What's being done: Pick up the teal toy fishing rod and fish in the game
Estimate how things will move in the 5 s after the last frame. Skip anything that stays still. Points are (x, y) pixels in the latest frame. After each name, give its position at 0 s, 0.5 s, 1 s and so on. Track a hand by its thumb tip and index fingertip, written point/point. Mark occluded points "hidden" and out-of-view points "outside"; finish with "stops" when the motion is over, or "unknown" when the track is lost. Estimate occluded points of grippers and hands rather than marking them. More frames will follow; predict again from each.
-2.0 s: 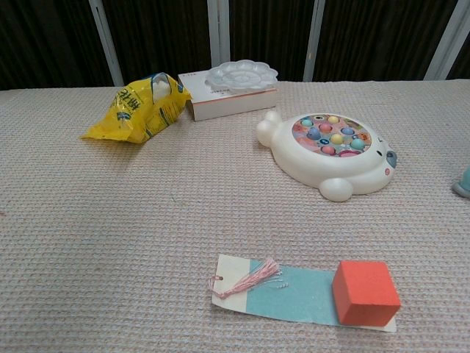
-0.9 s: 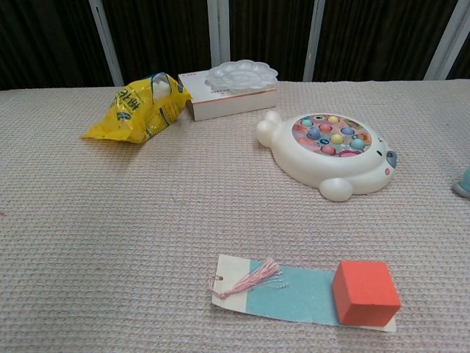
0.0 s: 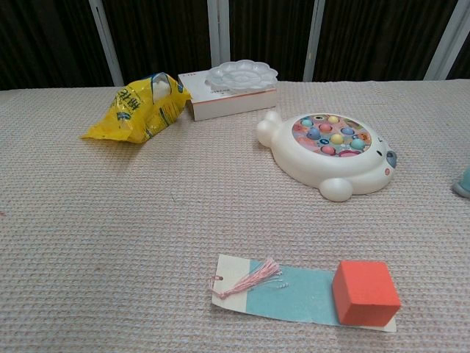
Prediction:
teal toy fishing rod (hammer-shaped): (464, 184) (464, 184) (464, 184) (467, 190) (465, 180) (451, 133) (417, 111) (395, 116) (391, 120) stops
five-fingered robot hand: outside outside outside outside outside (452, 118)/(450, 126) (422, 117)/(416, 120) (396, 122)/(388, 123) (391, 126)/(385, 128) stops

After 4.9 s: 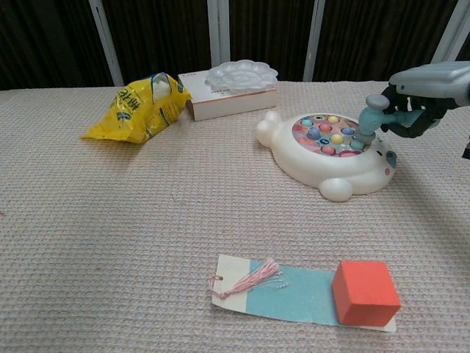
teal toy fishing rod (hammer-shaped): (391, 118) (382, 115) (370, 117) (369, 118) (416, 110) (443, 143) (450, 161) (452, 169) stops
five-fingered robot hand: (391, 126)/(384, 129) (378, 122)/(372, 125) (367, 125)/(361, 127) (366, 126)/(362, 129) (410, 119)/(408, 124) (452, 154)/(447, 159) (465, 171)/(459, 175) (465, 179)/(455, 174) (465, 182)/(444, 163) (466, 183)/(433, 154) (467, 178)/(429, 141)

